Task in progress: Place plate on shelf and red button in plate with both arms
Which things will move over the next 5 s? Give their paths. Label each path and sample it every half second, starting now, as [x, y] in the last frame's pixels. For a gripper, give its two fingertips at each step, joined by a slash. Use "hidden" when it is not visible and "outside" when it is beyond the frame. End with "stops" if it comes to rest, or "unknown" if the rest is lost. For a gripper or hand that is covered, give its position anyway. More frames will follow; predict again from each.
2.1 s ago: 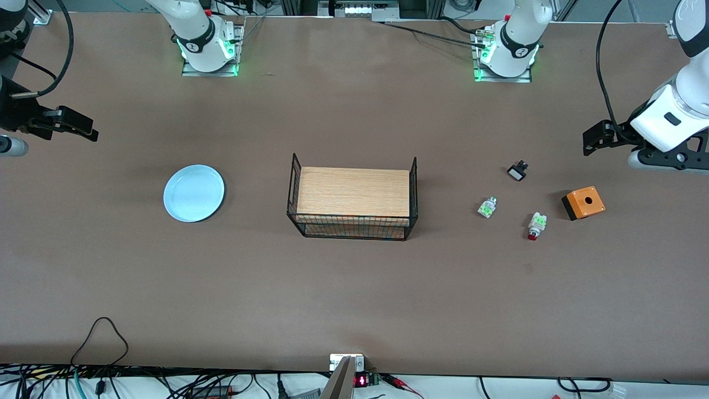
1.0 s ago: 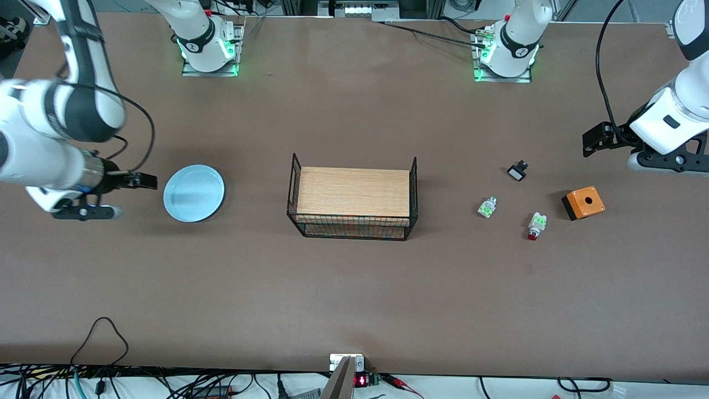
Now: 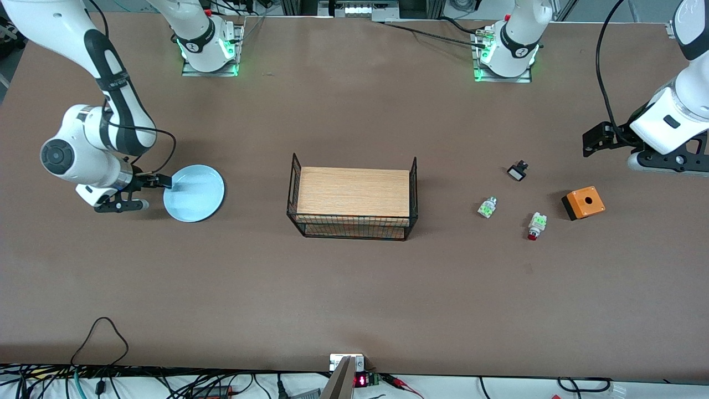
light blue plate: [194, 193] [192, 191] [191, 189] [187, 185] [173, 175] [210, 163] [264, 161] [318, 160] [339, 167] [345, 178] [349, 182]
robot's right gripper: [140, 187]/[168, 185] [151, 187]/[169, 185] [163, 186]/[164, 186] [153, 186]/[154, 185] [136, 172]/[137, 172] [176, 149]/[177, 149] [258, 123]/[259, 124] [300, 133]/[301, 133] [315, 144]/[315, 144] [322, 154]/[323, 155] [326, 157]/[327, 158]

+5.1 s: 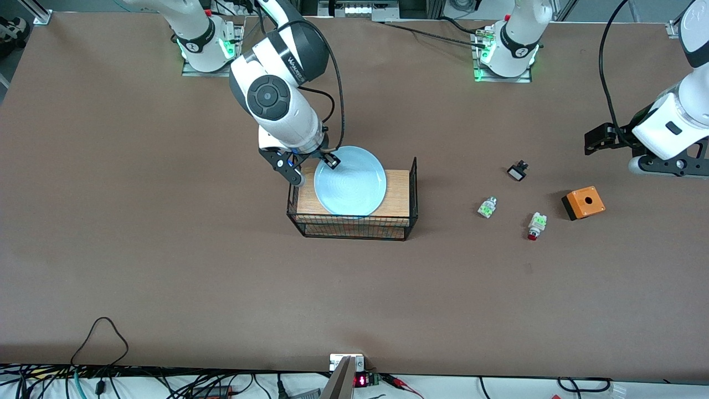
red button with green-white body: [537, 226] [537, 226] [537, 226] [537, 226] [537, 226] hidden hidden hidden hidden [523, 194] hidden
robot's left gripper: [587, 151]/[631, 154] [585, 153]/[628, 156] [566, 183]/[602, 188] [551, 199]/[583, 209] [534, 207]/[563, 217] [523, 214]/[551, 224] [527, 220]/[544, 227] [534, 220]/[547, 225] [541, 202]/[556, 209] [511, 180]/[526, 186] [427, 143]/[443, 147]
robot's right gripper: [326, 157]/[327, 158] [319, 152]/[338, 168] [273, 133]/[303, 153] [165, 162]/[201, 174] [87, 173]/[125, 180] [53, 161]/[95, 163] [55, 146]/[98, 147] stops

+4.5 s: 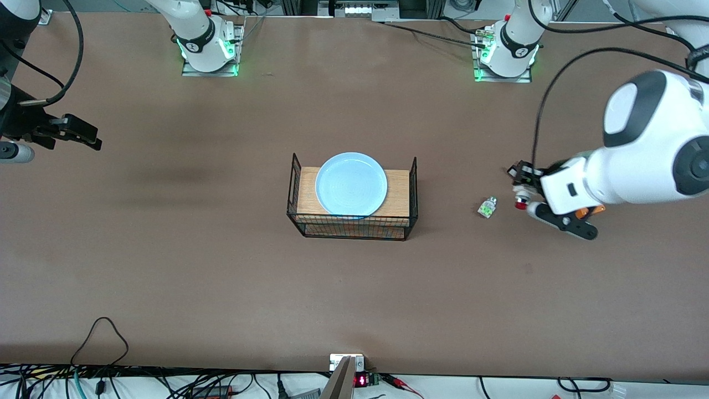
red button with green-white body: [523, 194] hidden hidden hidden hidden [358, 185] stops
robot's left gripper: [514, 181]/[529, 188] [431, 144]/[447, 148] [358, 158]/[373, 159] [348, 177]/[363, 178] [346, 179]/[367, 181] [360, 151]/[397, 155] [423, 150]/[464, 148] [491, 161]/[535, 163] [561, 155]/[609, 158] [596, 132]/[642, 135] unknown

